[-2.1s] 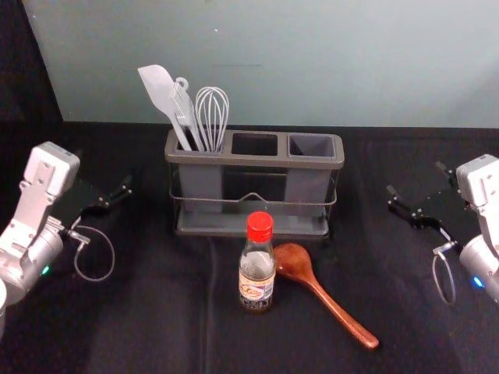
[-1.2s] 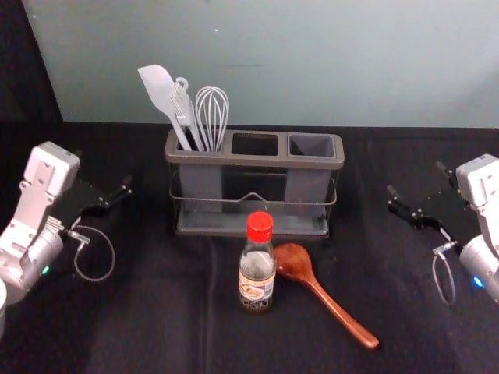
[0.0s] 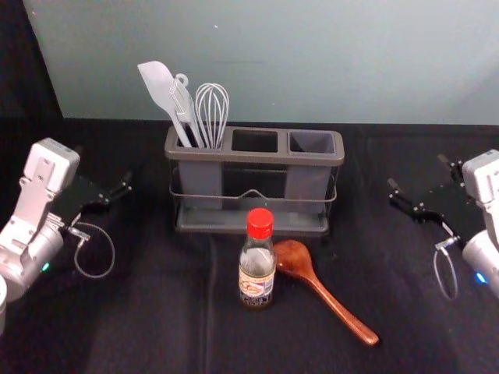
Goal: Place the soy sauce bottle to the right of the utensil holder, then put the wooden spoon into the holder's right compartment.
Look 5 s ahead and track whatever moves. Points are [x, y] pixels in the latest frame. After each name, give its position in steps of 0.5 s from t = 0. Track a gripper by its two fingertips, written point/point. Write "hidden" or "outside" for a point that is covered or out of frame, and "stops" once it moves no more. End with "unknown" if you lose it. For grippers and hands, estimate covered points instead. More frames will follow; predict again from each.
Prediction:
soy sauce bottle with red cap: [257, 263] [257, 263] [257, 263] [257, 263] [257, 263] [257, 263] [257, 263] [257, 263] [257, 263] [262, 261] [274, 255]
robot's right gripper: [391, 187]/[437, 163] [406, 183]/[454, 160] [405, 203]/[449, 175] [380, 238]/[413, 205] [329, 254]/[356, 215] [293, 262]/[317, 217] [269, 262]/[291, 216] [244, 254]/[267, 209] [234, 250]/[257, 205] [235, 245]/[255, 208] [241, 235]/[250, 217]

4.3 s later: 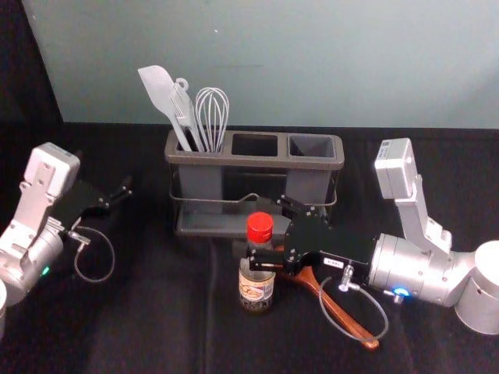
soy sauce bottle with red cap: [257, 263] [269, 257] [281, 251] [293, 245] [368, 234] [386, 210] [379, 194] [371, 185] [370, 183] [369, 186] [369, 189]
robot's right gripper: [234, 249]/[257, 205] [238, 239]/[252, 213] [241, 234]/[250, 217] [280, 215]/[291, 197] [366, 203]/[379, 188] [382, 180]/[396, 168] [373, 159]/[387, 149] [365, 154]/[379, 145] [363, 152]/[377, 142] [360, 154]/[380, 140] [353, 161]/[389, 135]

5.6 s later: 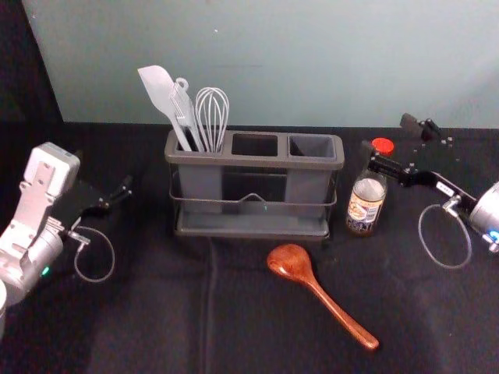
robot's right gripper: [363, 147]/[401, 121] [353, 145]/[392, 111] [305, 199]/[340, 159] [290, 251]/[323, 214] [285, 281]/[317, 247] [286, 282]/[320, 250] [280, 282]/[313, 250] [275, 283]/[308, 251] [275, 282]/[307, 250] [271, 279]/[303, 246] [272, 280]/[304, 247]

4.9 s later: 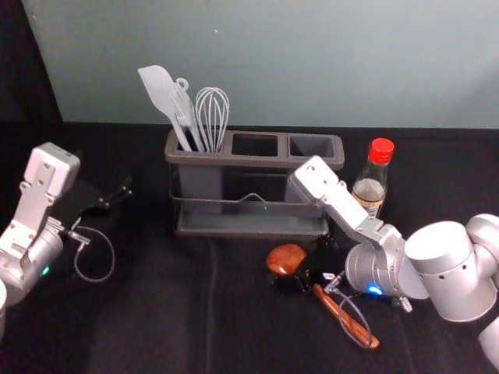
wooden spoon: [317, 290] [316, 286] [314, 283] [307, 242] [317, 178] [333, 115] [334, 65] [317, 57] [305, 62] [301, 72] [305, 89]
robot's right gripper: [272, 280]/[304, 247] [275, 277]/[301, 250] [274, 274]/[300, 247] [267, 226]/[297, 197] [278, 155]/[315, 123] [301, 90]/[344, 57] [307, 33]/[350, 3] [284, 26]/outside [272, 37]/[306, 11] [271, 46]/[305, 20] [278, 64]/[311, 37]

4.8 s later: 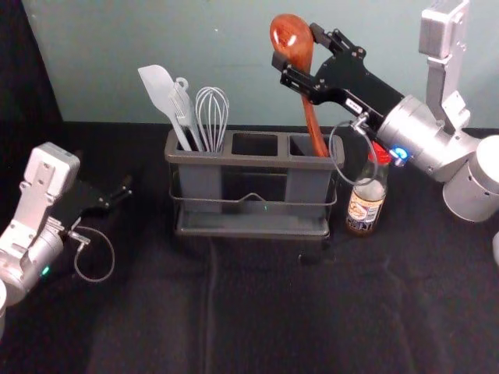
wooden spoon: [304, 83] [306, 98] [307, 113] [309, 129] [318, 141] [323, 145] stops
robot's right gripper: [275, 59]/[308, 33] [289, 66]/[323, 39] [303, 95]/[336, 68] [302, 114]/[334, 87] [301, 120]/[332, 94] [301, 120]/[332, 93] [298, 123]/[336, 91] [314, 105]/[357, 74] [407, 108]/[465, 84] [454, 164]/outside [436, 188]/[488, 179]

